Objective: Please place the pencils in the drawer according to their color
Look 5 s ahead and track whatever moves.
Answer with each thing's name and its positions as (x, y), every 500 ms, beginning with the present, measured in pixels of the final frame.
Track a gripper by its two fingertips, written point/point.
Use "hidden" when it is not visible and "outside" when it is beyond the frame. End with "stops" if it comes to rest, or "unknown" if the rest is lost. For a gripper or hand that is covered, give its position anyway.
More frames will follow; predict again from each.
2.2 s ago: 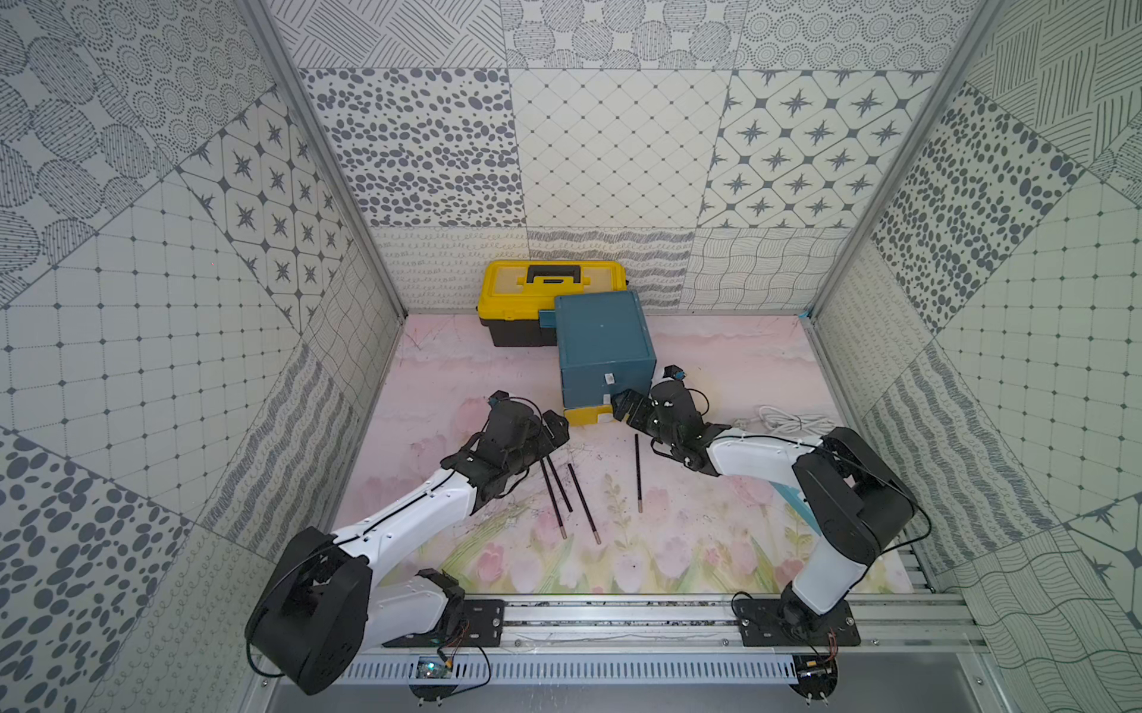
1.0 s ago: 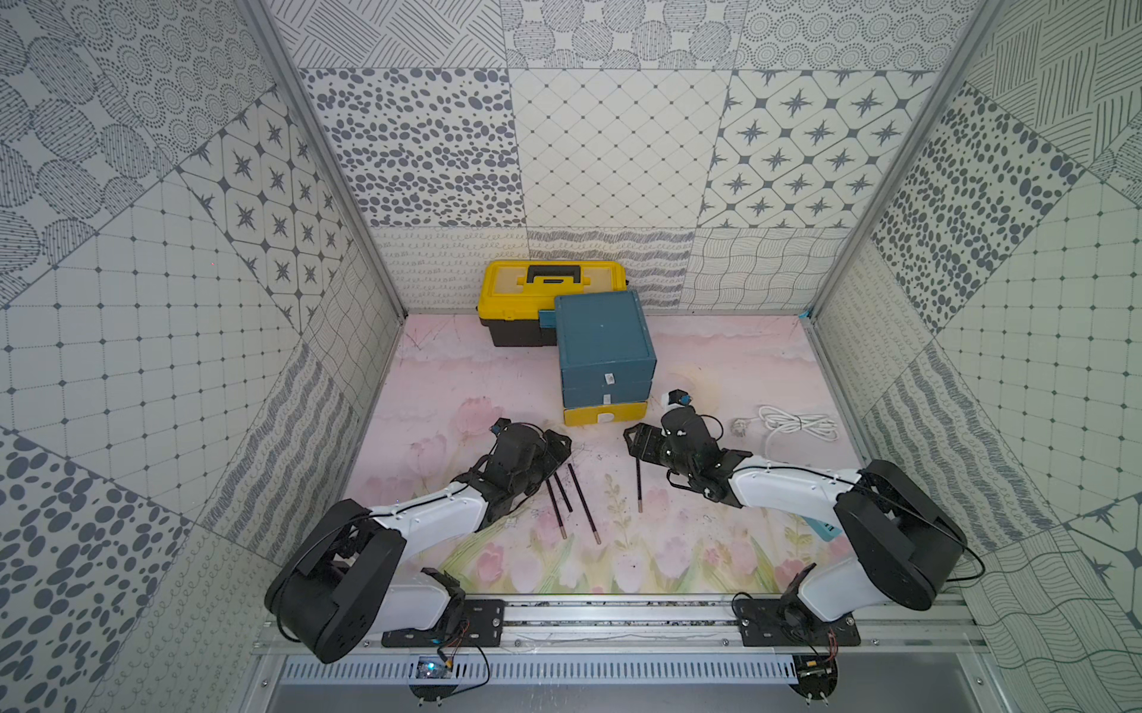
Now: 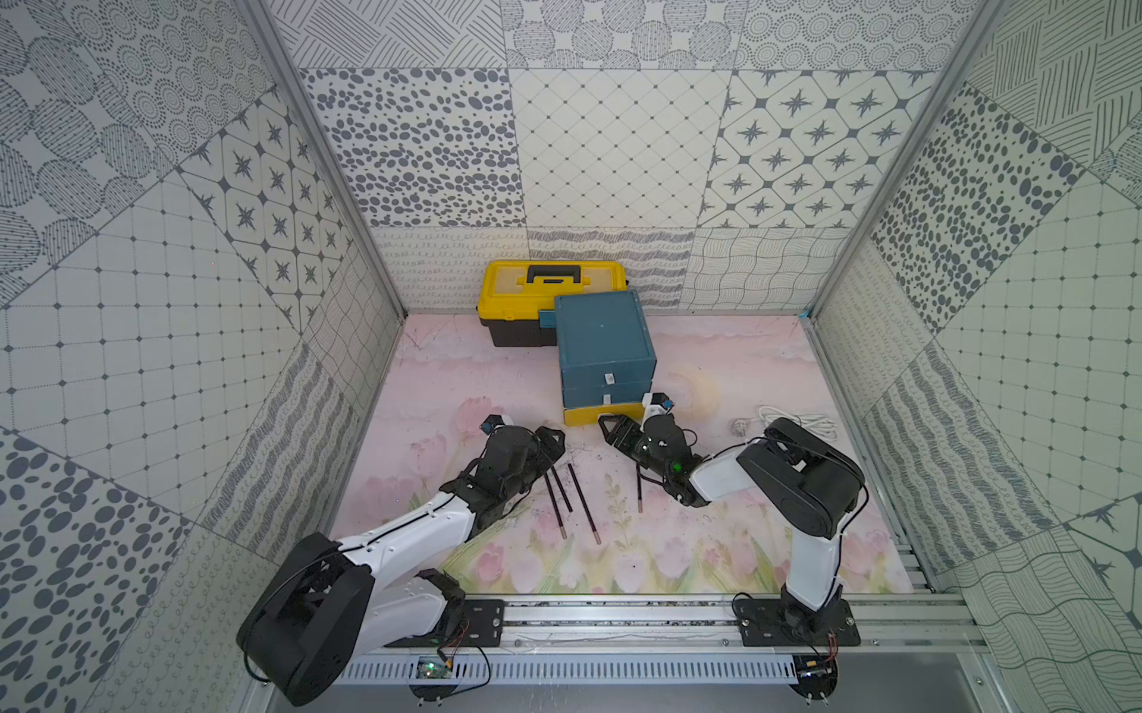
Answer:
yellow drawer: (605, 412) (605, 412) (605, 412) (605, 412) (606, 413) (608, 414) (609, 417) (612, 424) (614, 430) stops
black pencil: (639, 474) (639, 474) (639, 474) (639, 474) (639, 474) (639, 474) (639, 475) (639, 478) (642, 492) (641, 498) (639, 503)
robot's right gripper: (600, 420)/(615, 430) (599, 413)/(614, 424) (600, 412)/(613, 425) (600, 410)/(609, 421) (601, 410)/(608, 418) (603, 412)/(609, 420) (606, 421)/(613, 428) (609, 436)/(616, 444) (613, 452)/(622, 461) (617, 463)/(630, 473) (652, 474)/(673, 484)

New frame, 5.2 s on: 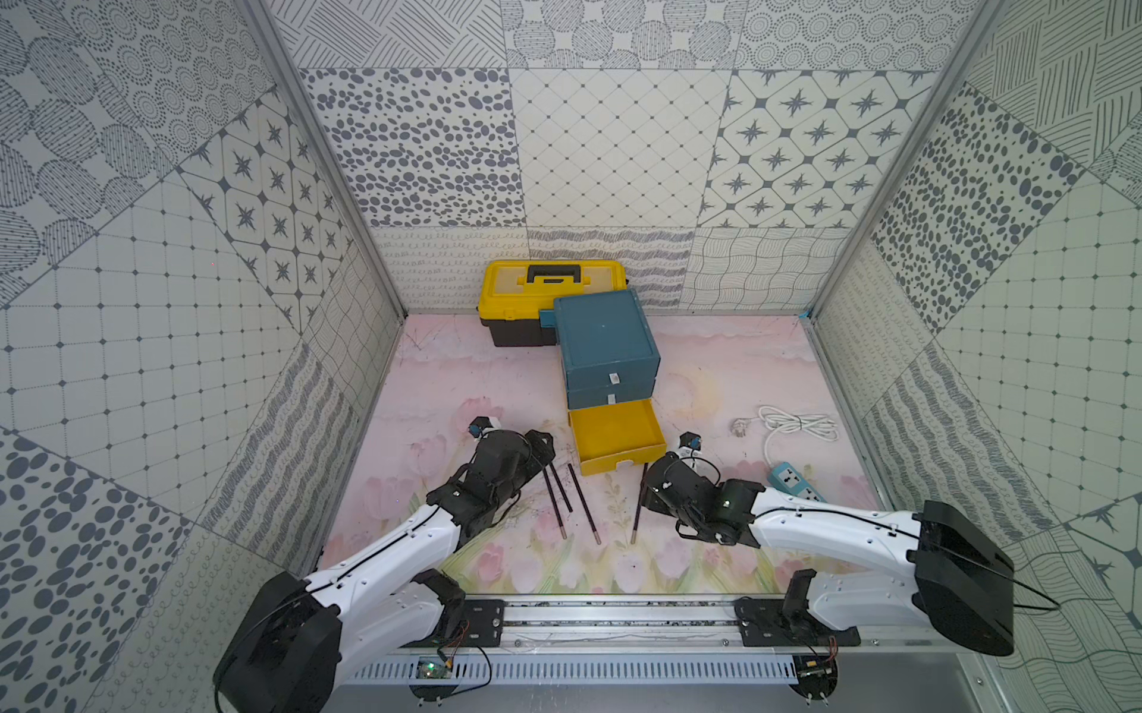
black pencil: (639, 504) (639, 504) (647, 506) (666, 508) (680, 510) (685, 509) (688, 498) (685, 462) (652, 444) (634, 440) (624, 442)
robot's right gripper: (643, 482)/(670, 489) (638, 499)/(657, 501) (639, 503)/(653, 503) (664, 506)/(670, 506) (678, 510)/(687, 512) (681, 510)/(685, 511) (692, 507)/(696, 507) (686, 468)/(689, 467) (639, 437)/(641, 435) (627, 434)/(628, 431) (626, 435)/(627, 431)

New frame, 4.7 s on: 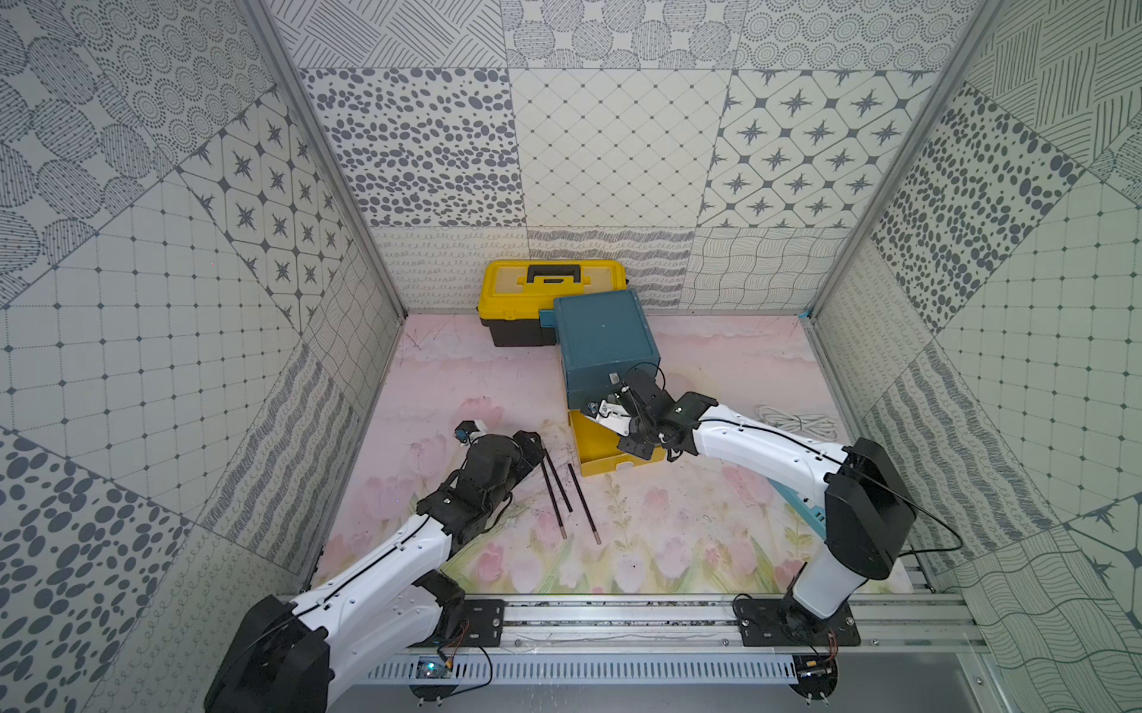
black pencil: (583, 503) (583, 503) (583, 503) (583, 503) (583, 503) (583, 503) (585, 504) (585, 504) (594, 499) (596, 481) (608, 459)
robot's left gripper: (508, 461)/(535, 435) (508, 462)/(535, 436) (506, 466)/(535, 439) (502, 472)/(532, 444) (493, 478)/(522, 448) stops
robot's right gripper: (624, 431)/(626, 428) (624, 436)/(626, 428) (620, 427)/(627, 415) (608, 469)/(618, 460) (588, 508)/(597, 502) (579, 511)/(588, 505) (584, 510)/(588, 507) (586, 508)/(589, 506) (597, 503)/(599, 501) (599, 488)/(601, 486) (612, 454)/(614, 451)

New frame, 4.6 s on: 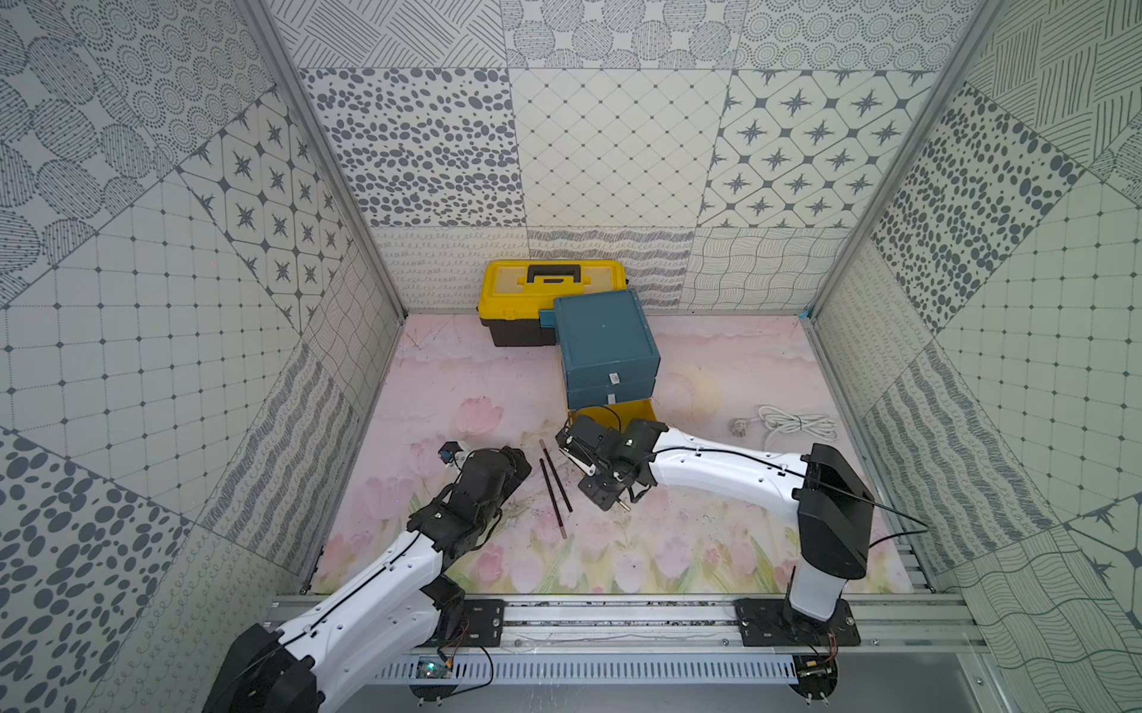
black pencil: (596, 478) (611, 454) (618, 443) (618, 442) (617, 442) (614, 446) (614, 446) hidden hidden hidden hidden
robot's right gripper: (600, 485)/(602, 482) (617, 446)/(618, 443) (625, 433)/(627, 430) (628, 428)/(629, 425) (623, 432)/(625, 426) (618, 439)/(622, 430) (597, 440)/(604, 432) (561, 448)/(569, 442) (546, 461)/(555, 453) (547, 468)/(556, 460) (551, 472)/(557, 466)

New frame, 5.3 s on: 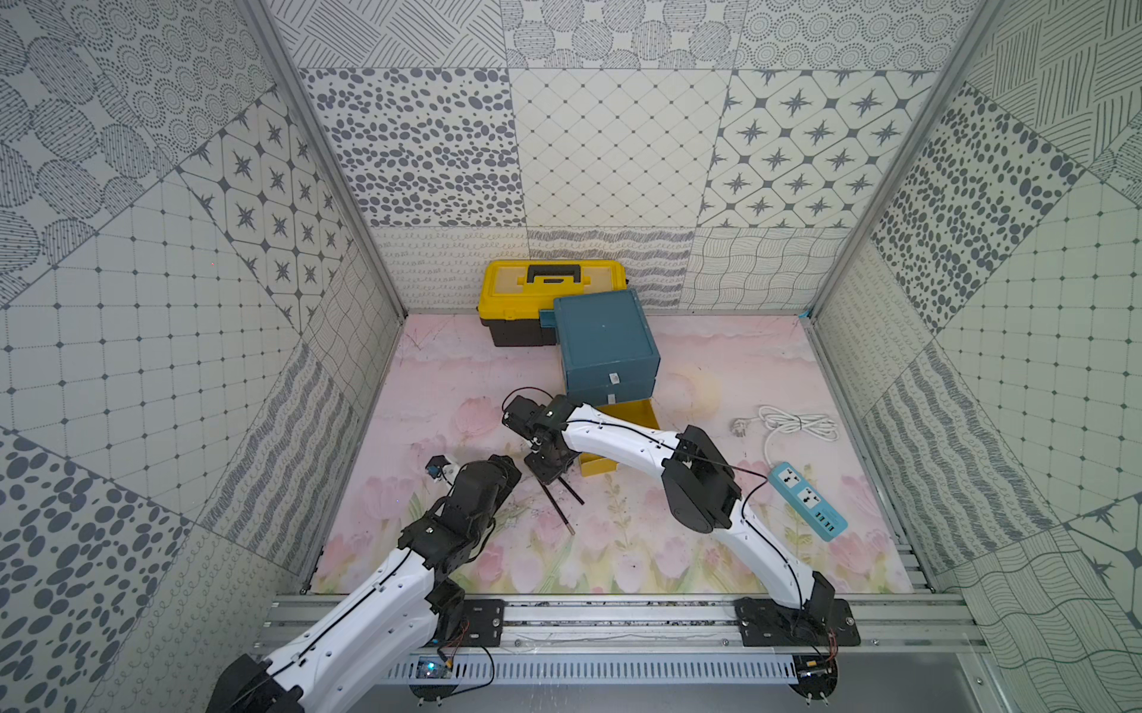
black pencil: (559, 476) (559, 476) (565, 469) (580, 453) (596, 440) (614, 435) (621, 433) (621, 431) (619, 439) stops
robot's left gripper: (481, 492)/(507, 459) (481, 494)/(507, 460) (481, 495)/(507, 461) (481, 494)/(506, 461) (481, 494)/(506, 460) (481, 495)/(506, 461) (481, 496)/(506, 462) (481, 496)/(506, 461) (486, 487)/(511, 455) (503, 482)/(527, 458) (528, 495)/(548, 483)
robot's right gripper: (552, 471)/(555, 468) (552, 470)/(555, 468) (554, 464)/(556, 461) (557, 442)/(559, 440) (595, 430)/(597, 428) (616, 430)/(618, 427) (614, 431)/(615, 428) (615, 432)/(616, 428) (611, 432)/(614, 423) (604, 429)/(611, 415) (631, 411)/(650, 396)

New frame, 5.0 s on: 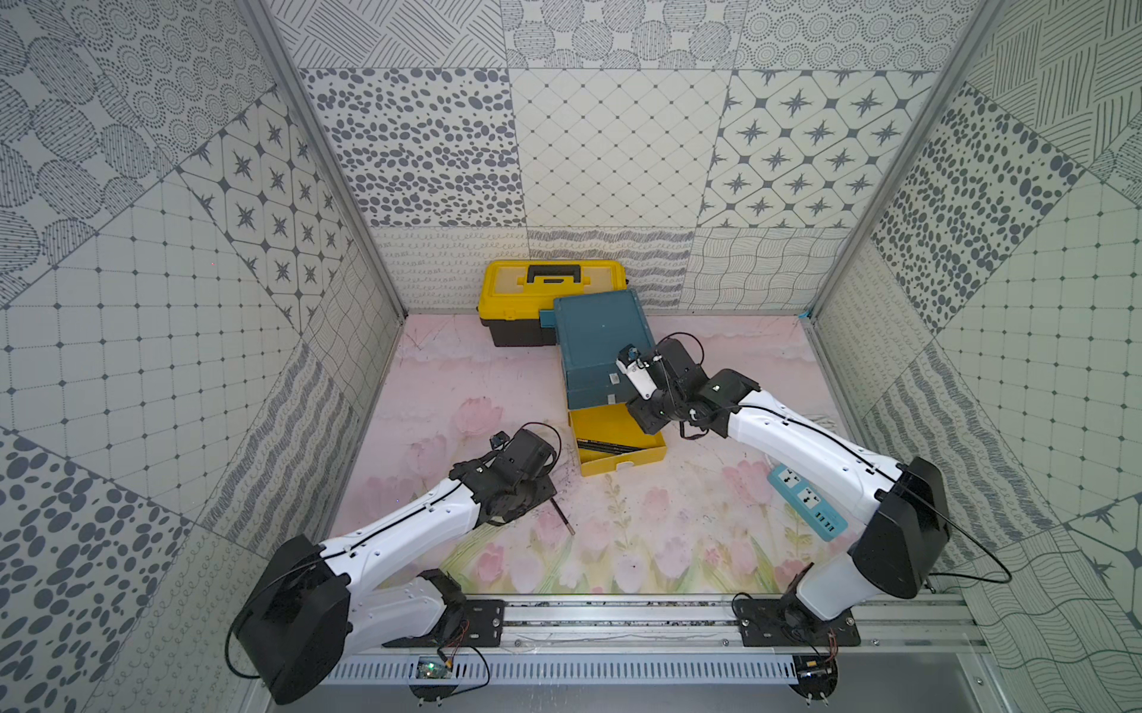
black pencil: (551, 499) (551, 499) (551, 500) (549, 503) (547, 501) (545, 496) (558, 478) (590, 445) (612, 425) (621, 419) (621, 417)
robot's left gripper: (528, 495)/(548, 483) (538, 505)/(555, 498) (547, 499)/(558, 494) (544, 502)/(550, 498) (544, 502)/(546, 501) (541, 497)/(543, 496) (552, 481)/(553, 479) (595, 444)/(596, 442) (613, 423)/(614, 422) (618, 416)/(619, 414) (620, 418)/(623, 414)
robot's right gripper: (631, 411)/(651, 396) (654, 402)/(681, 394) (652, 404)/(681, 396) (648, 404)/(677, 395) (642, 408)/(680, 396) (654, 409)/(694, 401) (673, 412)/(716, 411) (679, 419)/(722, 420) stops

